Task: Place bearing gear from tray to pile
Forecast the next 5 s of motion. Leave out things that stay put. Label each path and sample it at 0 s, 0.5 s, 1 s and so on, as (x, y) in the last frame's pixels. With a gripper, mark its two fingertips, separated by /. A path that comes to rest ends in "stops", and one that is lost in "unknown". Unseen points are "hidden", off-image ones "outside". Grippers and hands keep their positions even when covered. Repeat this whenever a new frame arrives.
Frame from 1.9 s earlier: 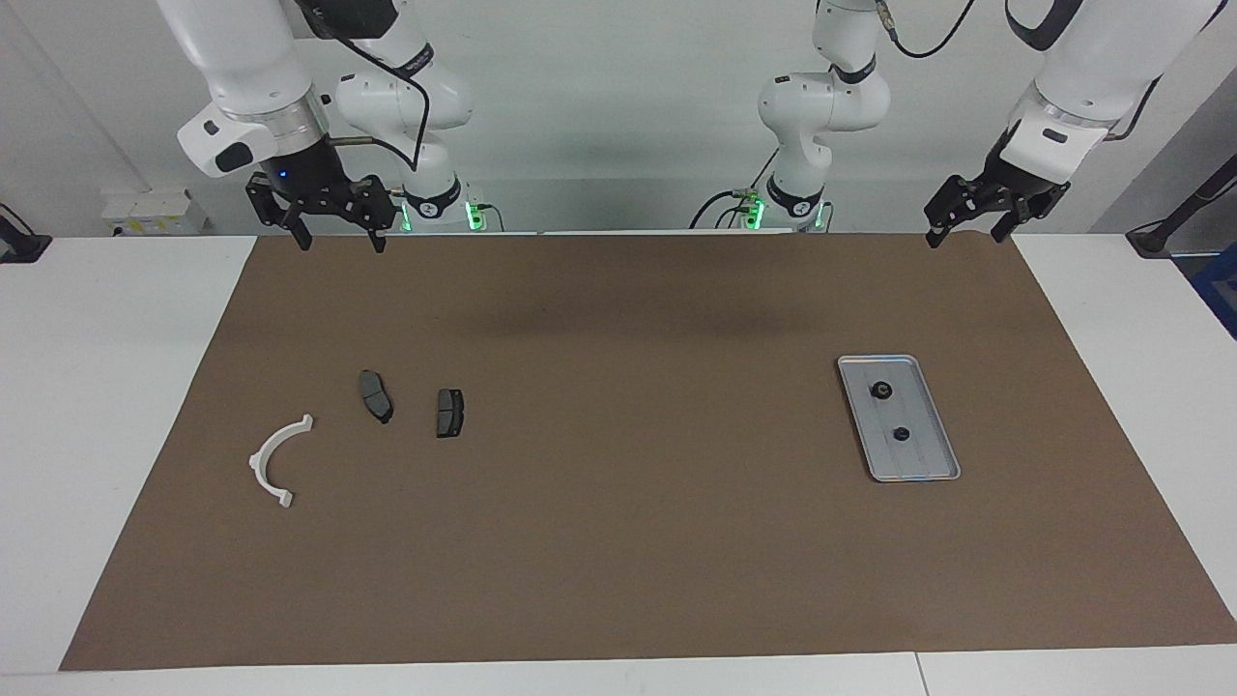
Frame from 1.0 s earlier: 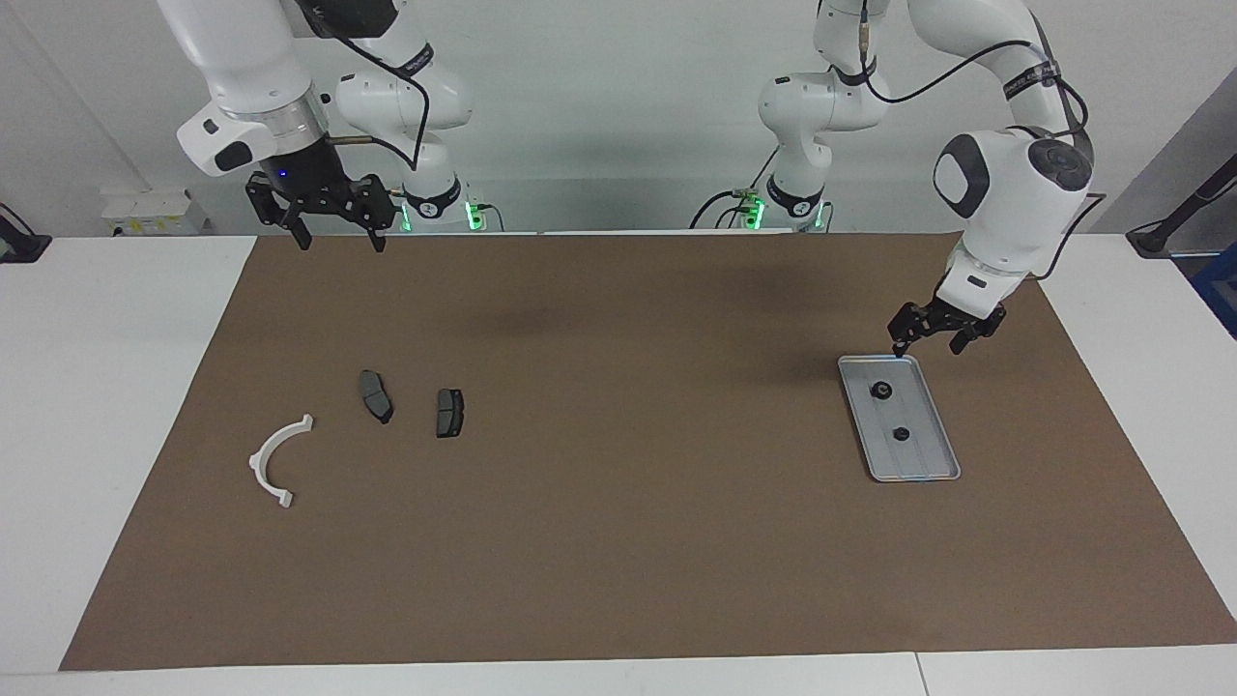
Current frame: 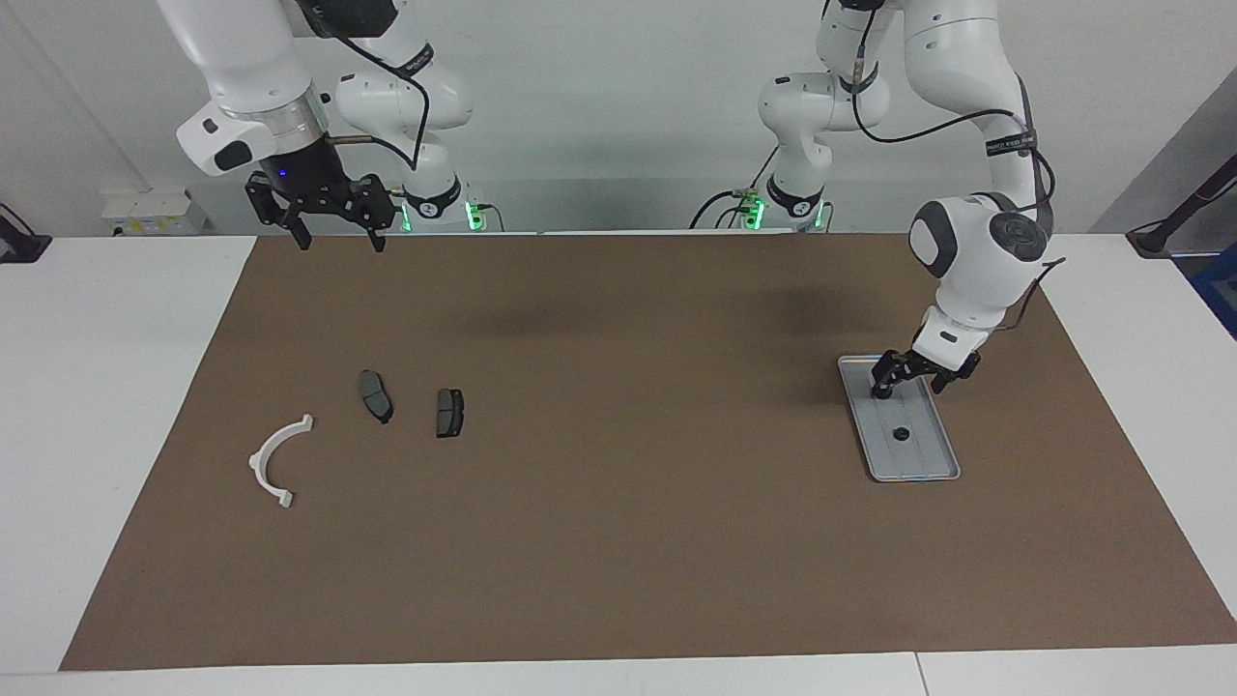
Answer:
larger black bearing gear: (881, 391) (881, 391) (881, 391) (881, 391) (881, 391) (881, 391) (881, 391) (894, 387) (795, 370) (679, 379) (655, 395)
robot's left gripper: (885, 395)/(935, 391) (880, 389)/(928, 385) (876, 389)/(924, 385) (875, 390)/(922, 387) (871, 391)/(919, 387) (867, 391)/(915, 388) (876, 394)/(900, 392) (885, 395)/(903, 394) (834, 372)/(853, 368) (639, 380)/(658, 376) (649, 410)/(667, 405)
robot's right gripper: (309, 245)/(378, 247) (309, 243)/(378, 245) (310, 252)/(379, 254) (333, 314)/(397, 317) (364, 369)/(425, 371) (380, 387)/(439, 388) (380, 387)/(439, 389) (377, 388)/(436, 390) (377, 388)/(436, 390) (374, 388)/(433, 390) (344, 390)/(402, 395)

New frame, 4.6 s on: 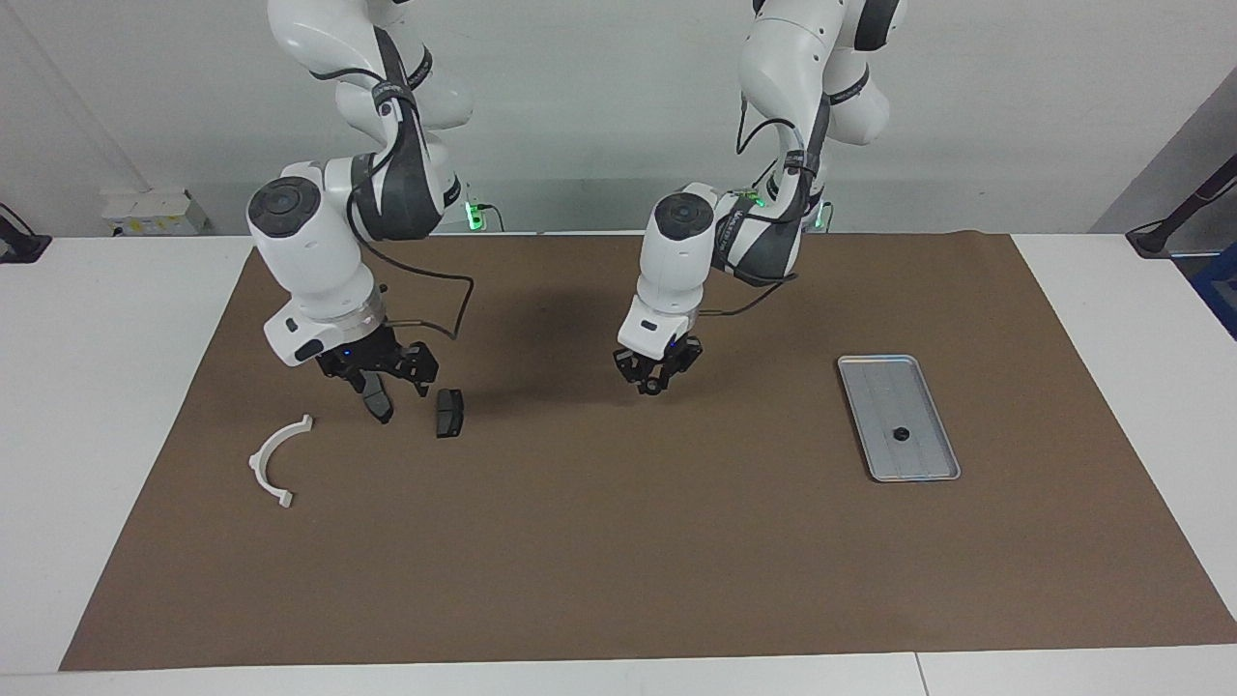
larger black bearing gear: (649, 385) (657, 399) (658, 410) stops
robot's left gripper: (641, 393)/(660, 389) (649, 414)/(667, 409) (649, 418)/(666, 413) (647, 423)/(684, 412) (808, 389)/(862, 379) (913, 408)/(969, 403) (886, 432)/(938, 427) (890, 431)/(938, 426) (877, 427)/(922, 423) stops
robot's right gripper: (364, 389)/(422, 392) (345, 390)/(402, 395) (346, 390)/(404, 395) (346, 390)/(404, 395) (359, 389)/(417, 394) (450, 376)/(506, 385) (539, 379)/(592, 392) (600, 388)/(650, 405) (624, 404)/(672, 422) (635, 405)/(681, 423) (637, 406)/(680, 423)

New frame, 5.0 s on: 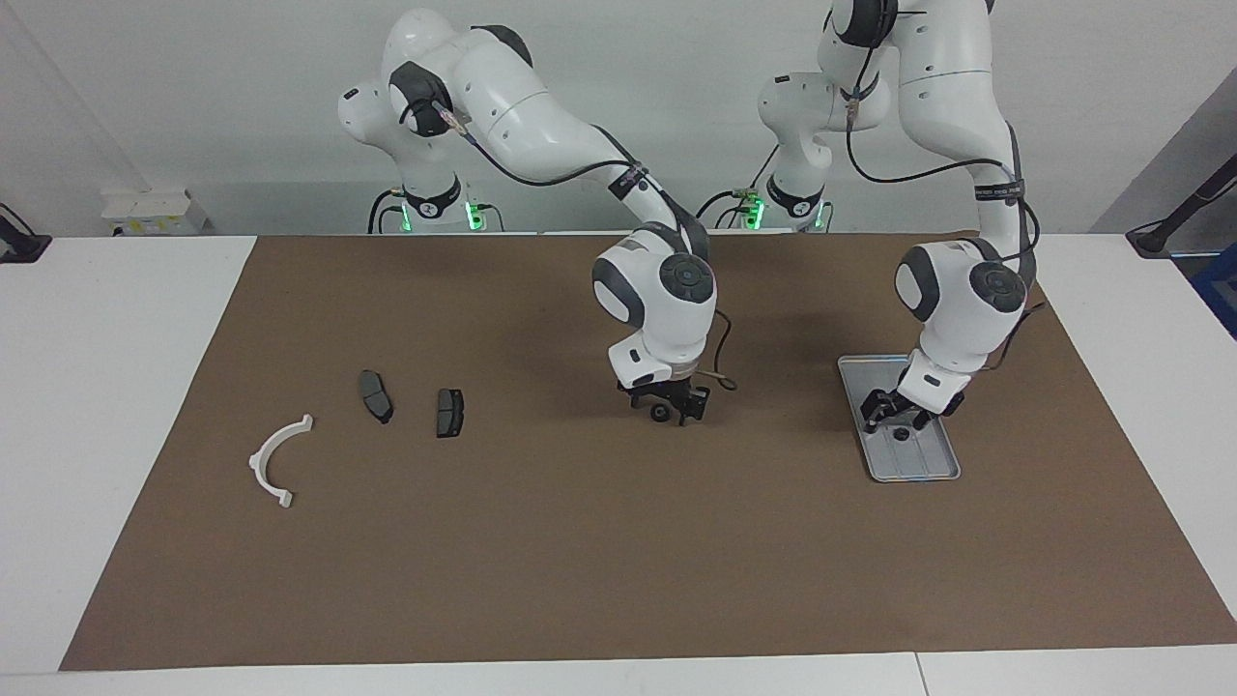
larger black bearing gear: (659, 412) (659, 412) (661, 412) (639, 408) (500, 402) (373, 449) (362, 476) (364, 501) stops
smaller black bearing gear: (901, 433) (901, 433) (901, 433) (904, 427) (836, 412) (651, 381) (639, 400) (646, 412) stops
robot's left gripper: (875, 431)/(919, 427) (878, 436)/(919, 432) (897, 439)/(910, 437) (900, 434)/(913, 433) (836, 417)/(849, 413) (647, 388)/(660, 384) (637, 415)/(650, 411) (638, 420)/(658, 413) (683, 415)/(731, 395) (1046, 271)/(1114, 258) (1074, 228)/(1132, 222)
robot's right gripper: (637, 406)/(680, 423) (644, 409)/(678, 421) (655, 412)/(672, 418) (632, 408)/(650, 415) (490, 401)/(513, 404) (364, 449)/(389, 446) (357, 484)/(380, 480) (354, 505)/(376, 501) (352, 505)/(379, 500) (351, 489)/(412, 477) (483, 411)/(542, 418)

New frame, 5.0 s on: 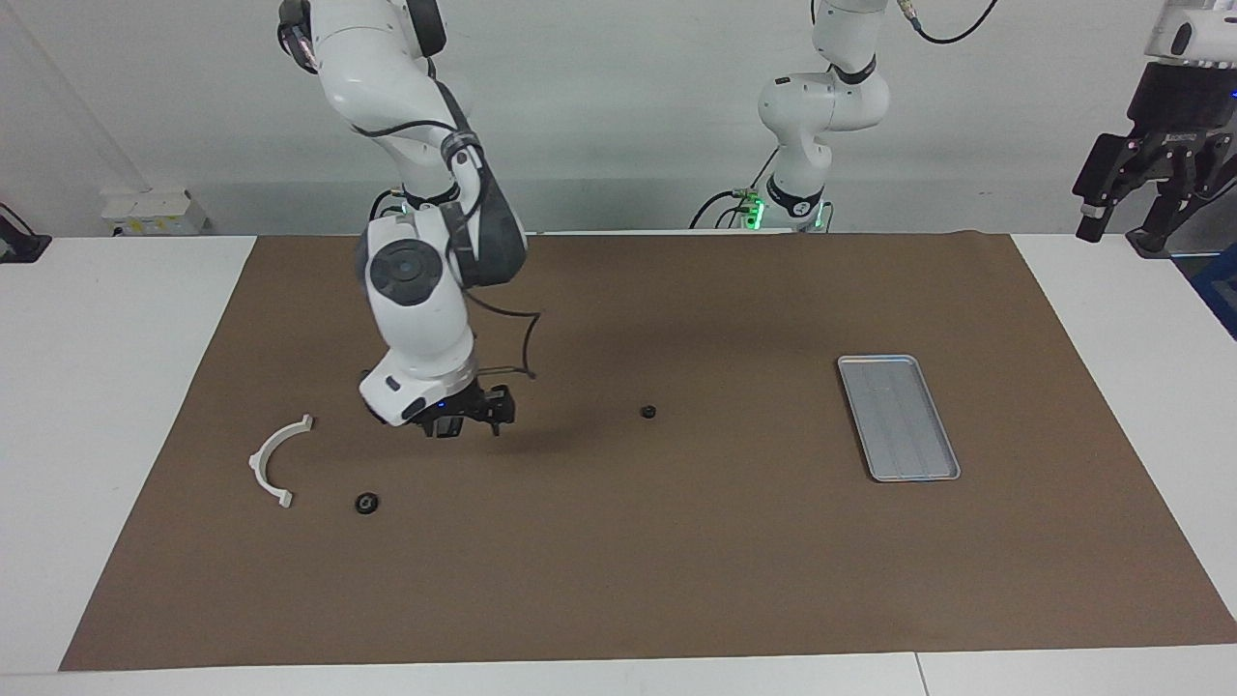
smaller black bearing gear: (649, 412) (649, 412) (649, 412) (649, 412) (649, 412) (649, 412) (649, 412) (619, 416) (523, 450) (433, 482) (429, 489)
robot's left gripper: (1063, 226)/(1120, 220) (968, 199)/(1026, 197) (960, 199)/(1024, 196) (949, 200)/(1016, 196) (940, 209)/(1006, 206) (945, 232)/(1011, 229) (941, 237)/(1007, 235) (916, 242)/(982, 242) stops
robot's right gripper: (498, 404)/(556, 414) (605, 366)/(655, 383) (628, 386)/(675, 402) (619, 397)/(664, 413) (620, 402)/(658, 416) (634, 409)/(657, 417) (640, 411)/(653, 416) (614, 414)/(627, 419) (499, 454)/(515, 455) (423, 486)/(439, 486) (419, 496)/(435, 495)

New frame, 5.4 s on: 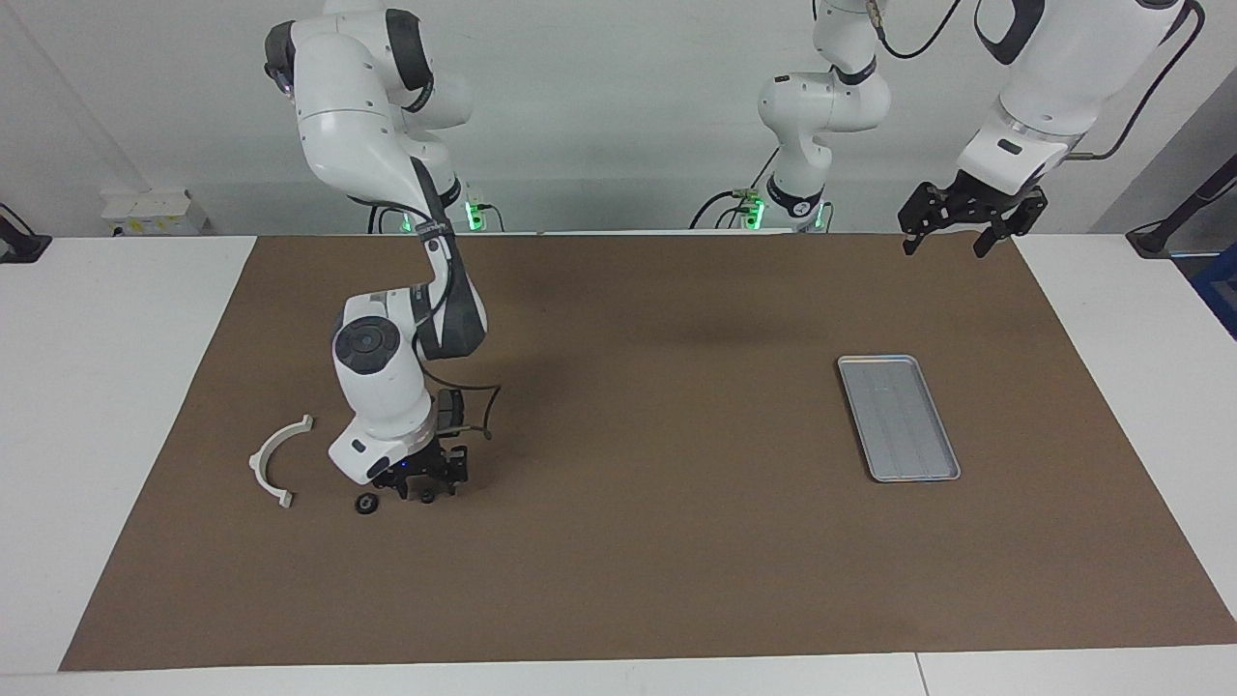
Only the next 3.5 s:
robot's right gripper: (407, 495)/(449, 492) (376, 460)/(438, 457) (355, 423)/(419, 422) (330, 282)/(398, 282) (327, 219)/(396, 219) (328, 228)/(397, 228) stops

